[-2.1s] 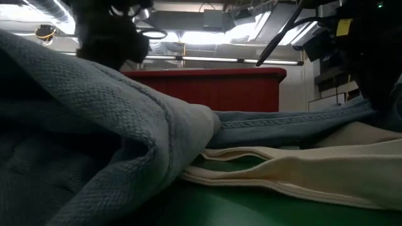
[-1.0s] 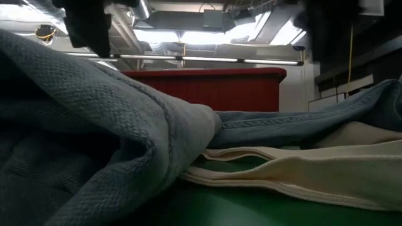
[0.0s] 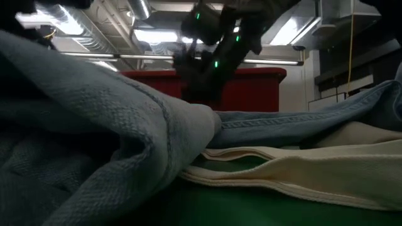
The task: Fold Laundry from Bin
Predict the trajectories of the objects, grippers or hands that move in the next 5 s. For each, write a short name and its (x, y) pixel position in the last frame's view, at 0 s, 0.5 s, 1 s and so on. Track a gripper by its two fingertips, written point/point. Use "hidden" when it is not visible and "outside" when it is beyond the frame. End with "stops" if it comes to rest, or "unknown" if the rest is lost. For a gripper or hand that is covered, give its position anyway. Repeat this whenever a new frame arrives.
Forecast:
blue jeans: (129, 129) (129, 132) (129, 135) (129, 137) stops
beige cloth: (323, 168) (316, 173) (309, 177) (305, 180) (305, 180) (305, 180) (305, 180) (305, 180) (304, 181) stops
left gripper: (22, 75)/(41, 75) (18, 81)/(35, 81) (15, 87)/(29, 87) (11, 61)/(25, 60) (76, 54)/(87, 50) (135, 87)/(141, 85) (134, 116)/(143, 115) (128, 132)/(137, 132) (124, 137)/(133, 137) (122, 135)/(129, 135) (120, 132)/(126, 132)
right gripper: (192, 115)/(201, 115) (191, 115)/(200, 115) (191, 115)/(198, 115) (194, 101)/(200, 101) (207, 77)/(215, 77) (220, 93)/(227, 93) (220, 116)/(227, 116) (245, 145)/(255, 145) outside outside outside

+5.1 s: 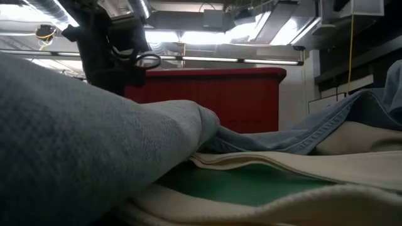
blue jeans: (127, 138) (127, 138) (127, 138) (127, 138) (127, 138) (127, 138) (127, 138) (133, 134) (136, 132) (128, 133) (124, 134)
left gripper: (119, 132)/(126, 132) (117, 131)/(124, 131) (120, 130)/(126, 130) (121, 130)/(127, 130) (121, 130)/(127, 130) (121, 130)/(128, 130) (122, 130)/(128, 130) (124, 130)/(131, 130) (130, 128)/(136, 128) (153, 104)/(162, 96) (201, 45)/(203, 31)
right gripper: outside outside outside outside outside outside (400, 69)/(401, 72) (363, 47)/(367, 49) (315, 37)/(321, 38) (278, 51)/(283, 52) (260, 59)/(265, 60)

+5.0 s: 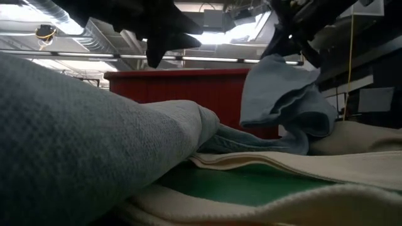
left gripper: (201, 45)/(203, 31) (217, 70)/(223, 55) (256, 90)/(269, 80) (260, 122)/(269, 117) (252, 126)/(257, 123) (264, 93)/(269, 90) (264, 43)/(267, 38) (259, 30)/(261, 26) stops
right gripper: (260, 59)/(265, 60) (249, 69)/(254, 70) (247, 73)/(252, 75) (247, 73)/(252, 75) (247, 73)/(252, 75) (248, 72)/(253, 73) (254, 60)/(265, 62) (283, 41)/(298, 41) (319, 45)/(334, 43) (332, 50)/(346, 49) (331, 67)/(341, 68)

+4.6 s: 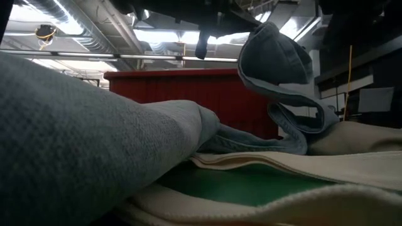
blue jeans: (124, 130) (124, 130) (124, 130) (124, 130) (124, 130) (124, 130) (127, 130) (130, 130) (132, 133) (135, 136) (134, 137)
left gripper: (259, 28)/(262, 24) (259, 28)/(262, 24) (259, 28)/(262, 24) (259, 28)/(262, 24) (259, 28)/(262, 24) (259, 28)/(261, 24) (258, 30)/(261, 26) (257, 31)/(260, 27) (235, 61)/(238, 57) (211, 93)/(215, 89) (202, 111)/(209, 107)
right gripper: (334, 51)/(349, 50) (330, 70)/(339, 73) (319, 97)/(330, 104) (315, 99)/(324, 105) (310, 101)/(318, 107) (306, 104)/(312, 108) (319, 93)/(324, 97) (332, 82)/(337, 86) (347, 82)/(352, 85) (359, 89)/(364, 92) (370, 94)/(376, 96)

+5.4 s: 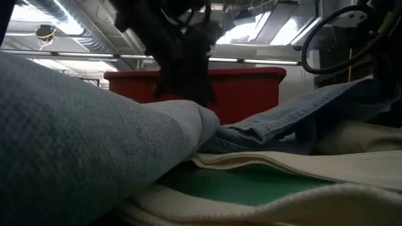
left gripper: (198, 122)/(209, 119) (199, 131)/(211, 127) (199, 136)/(209, 133) (200, 138)/(206, 136) (198, 126)/(203, 124) (182, 124)/(187, 123) (177, 126)/(184, 125) (199, 124)/(208, 120) (227, 120)/(237, 114) (255, 116)/(266, 107) (254, 138)/(266, 137)
right gripper: (382, 96)/(388, 97) (382, 96)/(388, 97) (382, 96)/(388, 97) (382, 96)/(388, 97) (382, 96)/(388, 97) (379, 98)/(385, 99) (390, 101)/(396, 102) stops

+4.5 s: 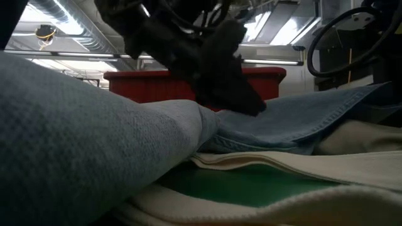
left gripper: (255, 116)/(266, 107) (254, 138)/(266, 137) (255, 139)/(263, 137) (250, 130)/(255, 127) (240, 117)/(245, 113) (231, 104)/(235, 99) stops
right gripper: (393, 102)/(399, 103) (393, 102)/(399, 103) (393, 102)/(399, 103) outside outside outside outside outside outside (385, 108)/(395, 111) (392, 108)/(398, 111)

